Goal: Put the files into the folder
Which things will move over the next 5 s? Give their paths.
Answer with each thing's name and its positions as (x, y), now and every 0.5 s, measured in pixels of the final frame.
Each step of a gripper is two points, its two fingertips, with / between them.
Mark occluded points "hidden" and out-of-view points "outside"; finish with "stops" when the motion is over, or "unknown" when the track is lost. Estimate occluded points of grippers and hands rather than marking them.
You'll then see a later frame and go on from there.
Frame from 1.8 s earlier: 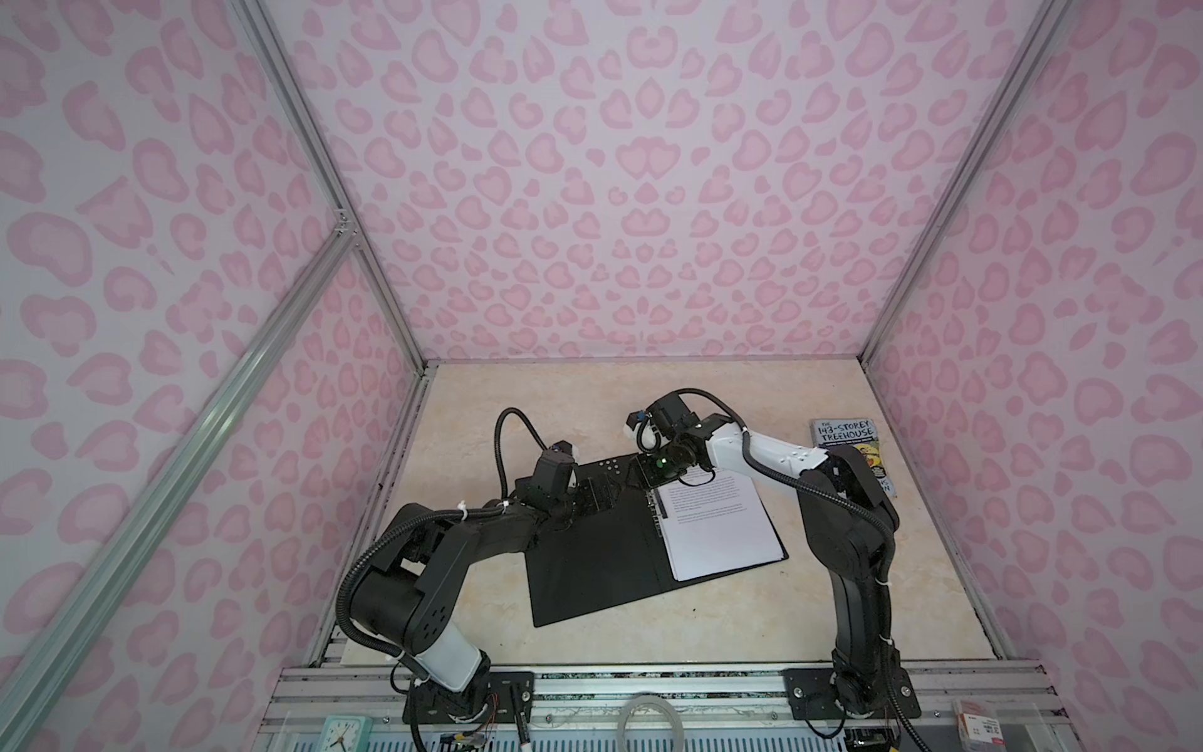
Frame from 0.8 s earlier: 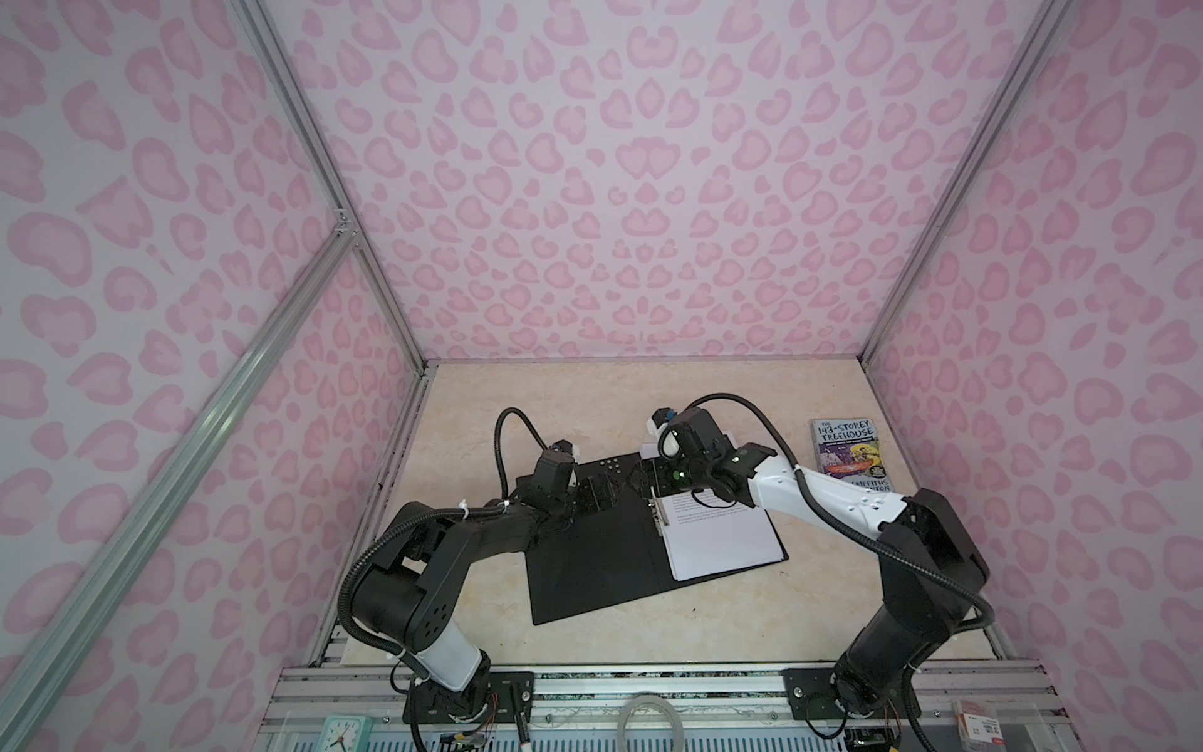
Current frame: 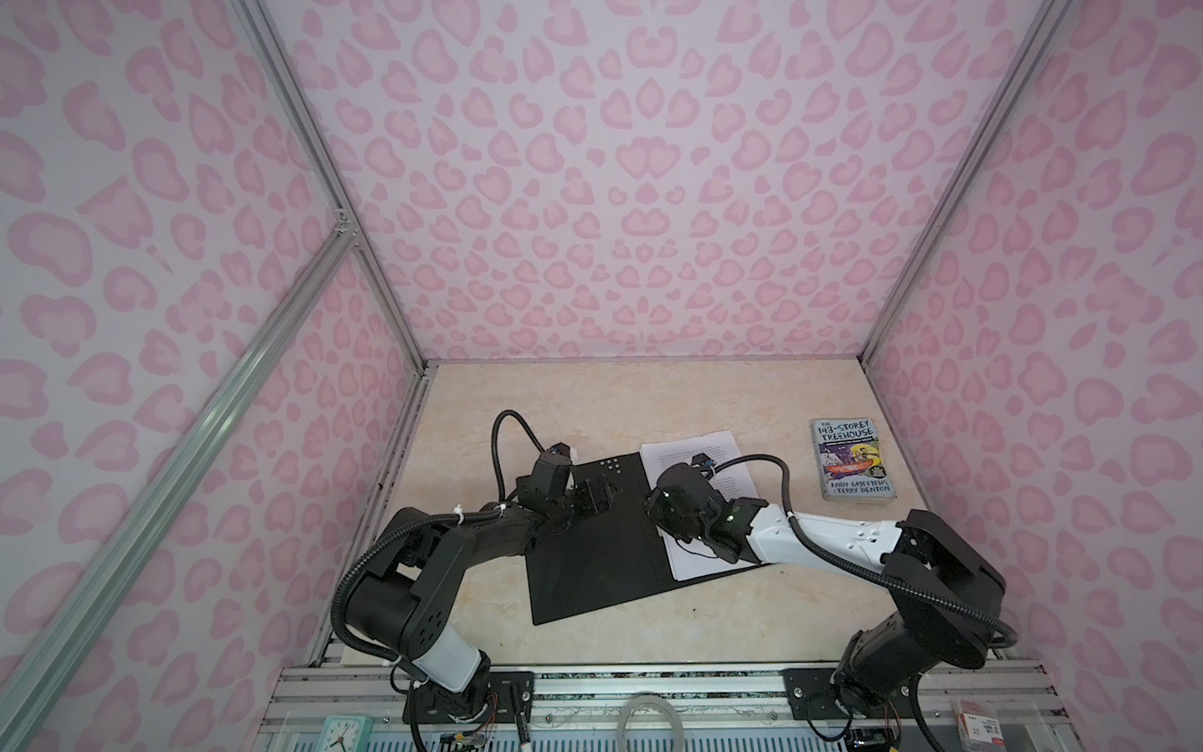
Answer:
robot's right gripper: (644, 497)/(658, 508) (650, 499)/(655, 504) (651, 500)/(654, 503) (652, 500)/(654, 503) (653, 502)/(655, 503) (660, 514)/(660, 514) (666, 521)/(666, 521) (670, 525)/(671, 525) (670, 523)/(670, 523) (663, 525)/(664, 525) (658, 525)/(669, 529)

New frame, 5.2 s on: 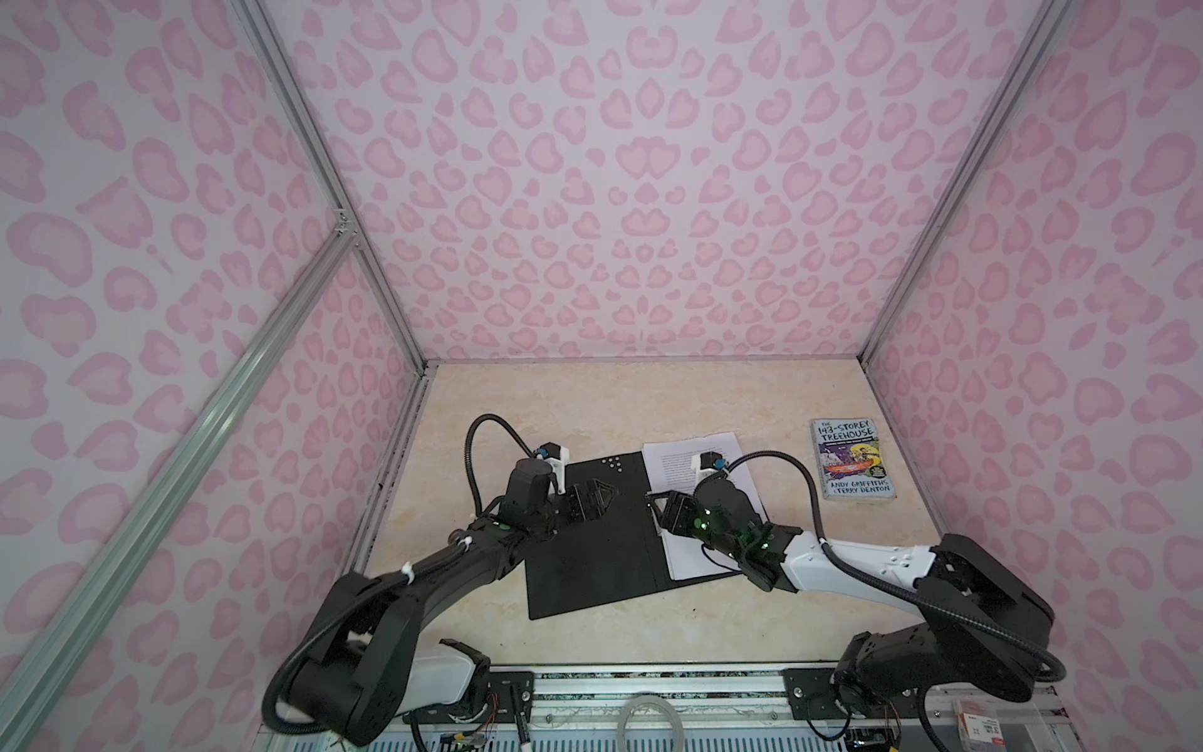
blue folder with black interior: (643, 521) (643, 521) (644, 515) (646, 507) (645, 504) (597, 502) (585, 502) (612, 499) (665, 504) stops
white printed paper sheets: (707, 506) (707, 506) (708, 500) (708, 490) (707, 489) (656, 498) (643, 500) (671, 496) (729, 517) stops
robot's left gripper: (581, 500)/(615, 490) (524, 548)/(562, 524) (530, 560)/(567, 536) (535, 542)/(572, 520) (542, 536)/(578, 515) (555, 506)/(589, 489) (542, 525)/(581, 508) (604, 520)/(642, 511) (668, 528)/(706, 522) (588, 529)/(627, 521) (557, 538)/(598, 529)
robot's right gripper: (653, 496)/(675, 501) (748, 486)/(779, 496) (748, 514)/(777, 526) (741, 495)/(767, 505) (744, 495)/(771, 505) (725, 505)/(746, 514) (685, 503)/(708, 502) (688, 490)/(711, 490) (708, 487)/(730, 489) (673, 489)/(692, 490) (666, 490)/(676, 491)

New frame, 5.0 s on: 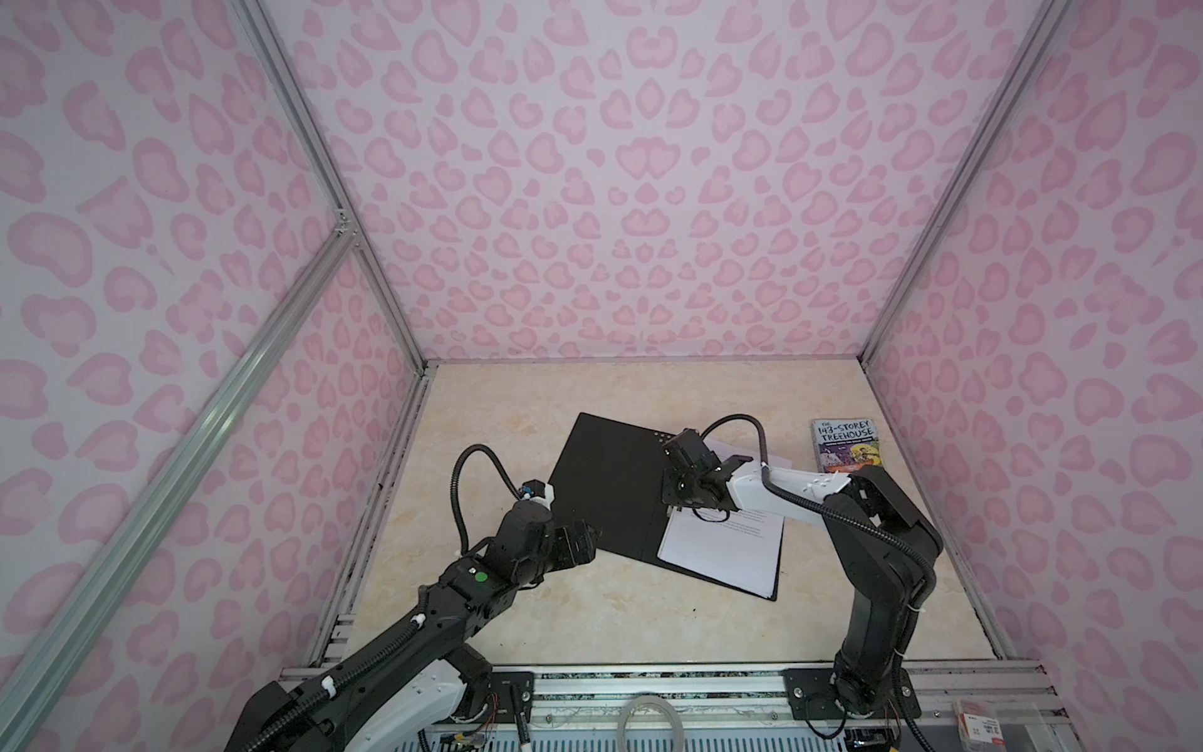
blue folder with black interior: (665, 504) (663, 502) (668, 502) (672, 495) (670, 497) (667, 496) (670, 488) (681, 485) (694, 487) (699, 496) (699, 500)
white printed paper sheets: (729, 517) (726, 511) (730, 499) (735, 497) (734, 503) (730, 506) (713, 500) (699, 498) (699, 498) hidden hidden
robot's left gripper: (557, 538)/(598, 529) (549, 539)/(590, 529) (555, 572)/(591, 551) (568, 577)/(593, 550) (574, 555)/(595, 526) (572, 522)/(594, 501) (592, 503)/(618, 502) (626, 493)/(657, 500) (684, 478)/(720, 484) (720, 491)/(756, 494) (500, 469)/(550, 456)
robot's right gripper: (666, 490)/(676, 491) (665, 489)/(671, 490) (675, 487)/(676, 487) (679, 479)/(680, 479) (676, 483)/(677, 483) (675, 489)/(676, 489) (649, 494)/(651, 495) (630, 466)/(651, 476) (722, 428)/(753, 445) (785, 465)/(821, 481) (798, 468)/(840, 483)

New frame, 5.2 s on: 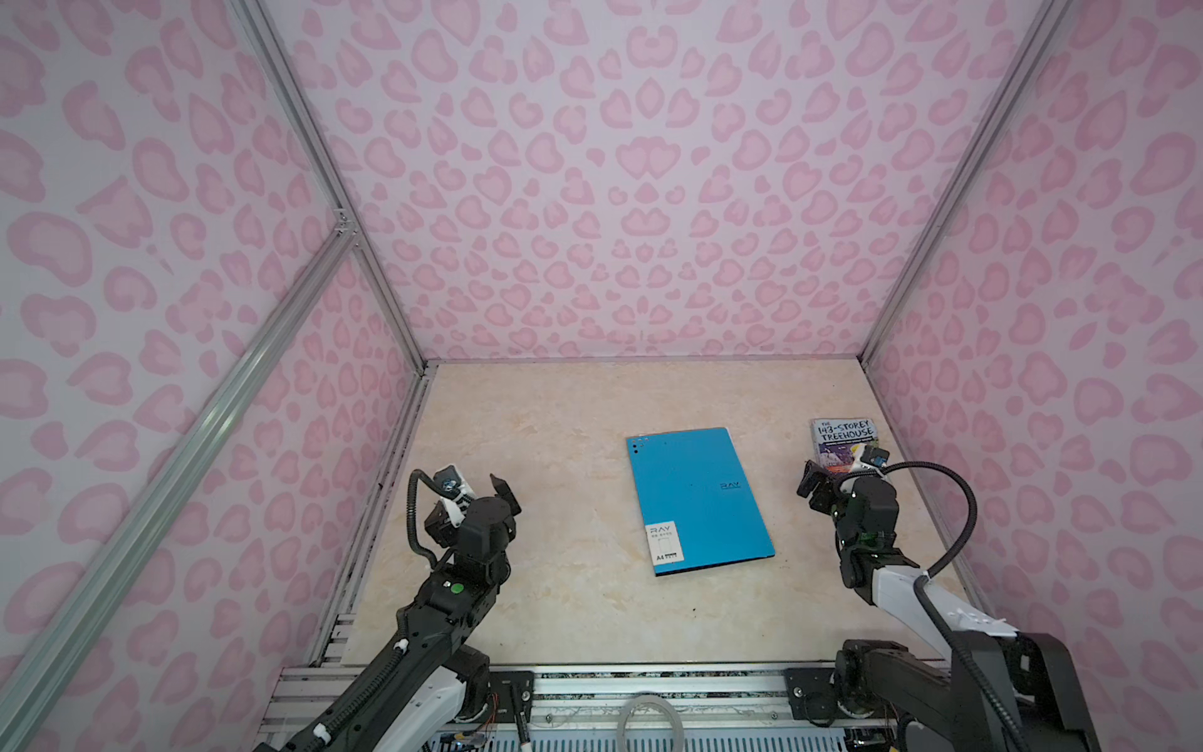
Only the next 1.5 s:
robot's left gripper: (441, 501)/(490, 476) (431, 498)/(477, 476) (441, 473)/(487, 458) (449, 467)/(496, 455)
robot's right gripper: (810, 464)/(855, 480) (808, 463)/(855, 473) (793, 454)/(839, 457) (783, 456)/(829, 455)

